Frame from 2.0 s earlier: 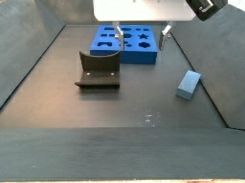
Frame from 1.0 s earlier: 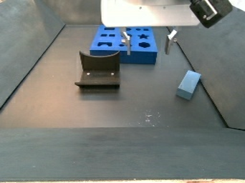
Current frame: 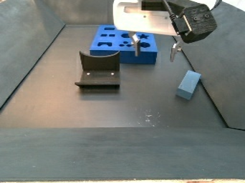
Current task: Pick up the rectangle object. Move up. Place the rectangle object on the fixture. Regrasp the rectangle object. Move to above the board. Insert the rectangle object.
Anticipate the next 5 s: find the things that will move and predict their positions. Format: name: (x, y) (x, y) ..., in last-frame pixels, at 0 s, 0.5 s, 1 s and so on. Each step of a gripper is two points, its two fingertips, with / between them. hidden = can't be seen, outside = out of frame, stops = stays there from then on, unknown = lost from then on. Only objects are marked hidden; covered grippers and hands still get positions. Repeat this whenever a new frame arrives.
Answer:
white two-finger robot gripper: (137, 56)/(172, 62) (147, 53)/(180, 58) (149, 51)/(181, 58) (149, 51)/(180, 57) (150, 52)/(180, 58) (158, 53)/(189, 58) (174, 58)/(207, 64) (175, 61)/(208, 67) (176, 66)/(209, 72) (176, 73)/(208, 80) (176, 77)/(208, 85)

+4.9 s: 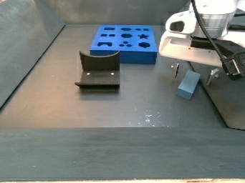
light blue rectangular block: (189, 85) (189, 85) (189, 85) (189, 85) (189, 85) (189, 85) (189, 85) (189, 84) (187, 82) (187, 78) (188, 72)
white two-finger robot gripper: (176, 77)/(207, 85) (176, 78)/(208, 86) (175, 81)/(207, 90) (172, 86)/(205, 94) (171, 87)/(204, 95) (172, 87)/(203, 95) (176, 88)/(199, 94) (179, 88)/(196, 93) (177, 85)/(194, 90) (177, 80)/(193, 86) (178, 73)/(195, 79)

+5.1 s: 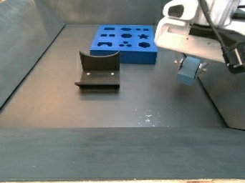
light blue rectangular block: (188, 71) (191, 61) (196, 49) (203, 34) (203, 26) (190, 28) (176, 29) (163, 26) (149, 19) (137, 16) (125, 17)
white two-finger robot gripper: (179, 72)/(195, 78) (181, 63)/(198, 70) (184, 52)/(205, 57) (189, 37)/(213, 43) (189, 29)/(213, 32) (177, 33)/(200, 32) (164, 36)/(186, 34) (151, 33)/(173, 32) (139, 28)/(159, 27) (127, 26)/(147, 25) (115, 26)/(136, 26)

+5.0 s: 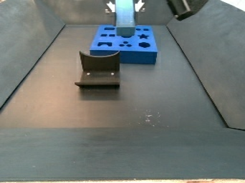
light blue rectangular block: (125, 17) (113, 18) (105, 19) (100, 28) (100, 48) hidden (99, 65) stops
white two-finger robot gripper: (115, 26)/(136, 26) (103, 27)/(124, 26) (95, 27)/(116, 27) (91, 35)/(111, 35) (91, 52)/(109, 52) (91, 64)/(108, 64) (85, 61)/(112, 61) (80, 45)/(115, 44) (77, 21)/(115, 19) (78, 10)/(114, 6) (80, 9)/(115, 5)

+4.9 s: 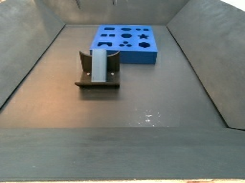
white two-finger robot gripper: (80, 9)/(114, 5) (80, 10)/(115, 5) (79, 11)/(116, 5) (78, 10)/(116, 4) (76, 9)/(116, 4) (75, 7)/(116, 3) (75, 6)/(116, 4) (76, 6)/(116, 4) (79, 21)/(117, 17) (82, 37)/(118, 33) (84, 55)/(117, 52)

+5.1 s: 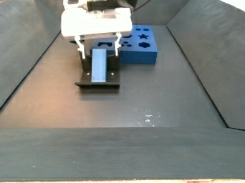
light blue rectangular block: (99, 65) (99, 65) (101, 61) (102, 41) (104, 20) (104, 7) hidden hidden (130, 0) stops
white two-finger robot gripper: (84, 59)/(117, 56) (83, 62)/(116, 59) (92, 59)/(109, 57) (93, 39)/(111, 37) (93, 18)/(113, 16) (93, 4)/(114, 2) outside outside outside outside outside

